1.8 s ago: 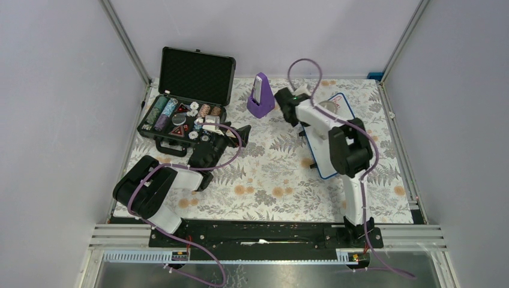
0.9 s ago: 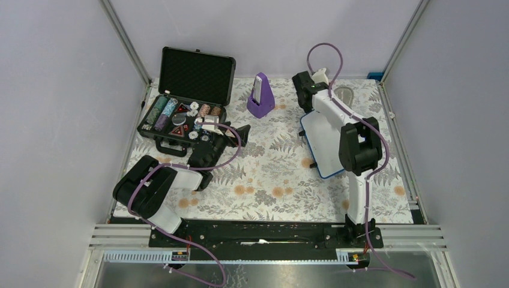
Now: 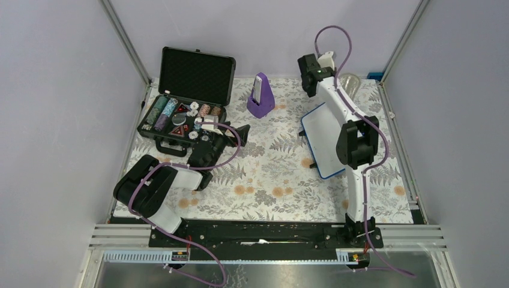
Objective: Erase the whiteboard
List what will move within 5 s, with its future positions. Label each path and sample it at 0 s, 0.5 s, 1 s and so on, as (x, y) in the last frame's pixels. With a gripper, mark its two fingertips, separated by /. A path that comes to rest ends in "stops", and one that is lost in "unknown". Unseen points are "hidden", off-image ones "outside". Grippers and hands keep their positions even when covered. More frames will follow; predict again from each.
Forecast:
silvery sponge eraser: (348, 86) (349, 81) (353, 75) (351, 78) (349, 82) (344, 91) (347, 86) (342, 86) (336, 85) (344, 81) (338, 86)
robot's left gripper: (230, 122)/(249, 125) (230, 122)/(249, 125) (230, 121)/(248, 124) (230, 121)/(248, 124) (261, 126)/(272, 130) (305, 151)/(313, 154) (312, 152)/(322, 155) stops
robot's right gripper: (340, 93)/(340, 93) (319, 118)/(319, 118) (344, 81)/(344, 81) (316, 113)/(316, 113) (335, 88)/(335, 88) (336, 98)/(336, 98) (339, 98)/(339, 98) (337, 91)/(337, 91) (316, 109)/(316, 109) (348, 80)/(348, 80) (331, 92)/(331, 92)

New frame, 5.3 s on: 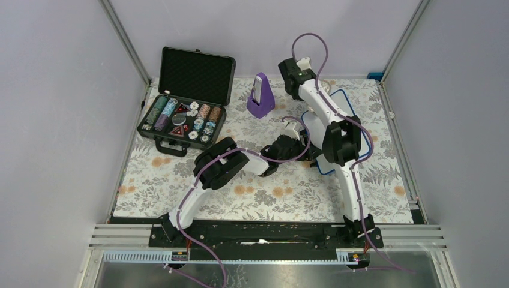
silvery sponge eraser: (321, 91) (350, 84) (322, 96) (340, 88) (319, 101) (351, 84) (324, 97) (332, 92) (336, 91) (333, 93) (352, 87)
robot's right gripper: (315, 97)/(315, 97) (342, 90)/(342, 90) (315, 103)/(315, 103) (343, 90)/(343, 90) (313, 107)/(313, 107) (343, 89)/(343, 89) (322, 104)/(322, 104) (342, 92)/(342, 92) (325, 101)/(325, 101) (332, 91)/(332, 91) (344, 90)/(344, 90)

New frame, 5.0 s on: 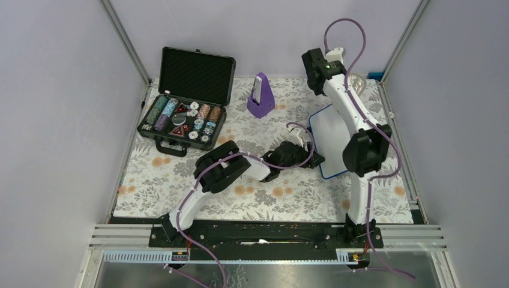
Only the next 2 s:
silvery sponge eraser: (353, 87) (346, 136) (291, 174) (278, 187) (278, 187)
robot's left gripper: (314, 158)/(324, 159) (290, 147)/(307, 152) (233, 139)/(252, 144) (210, 129)/(231, 133) (195, 116)/(217, 122)
robot's right gripper: (344, 93)/(344, 93) (345, 122)/(345, 122) (284, 168)/(284, 168) (270, 182)/(287, 176) (313, 135)/(339, 127)

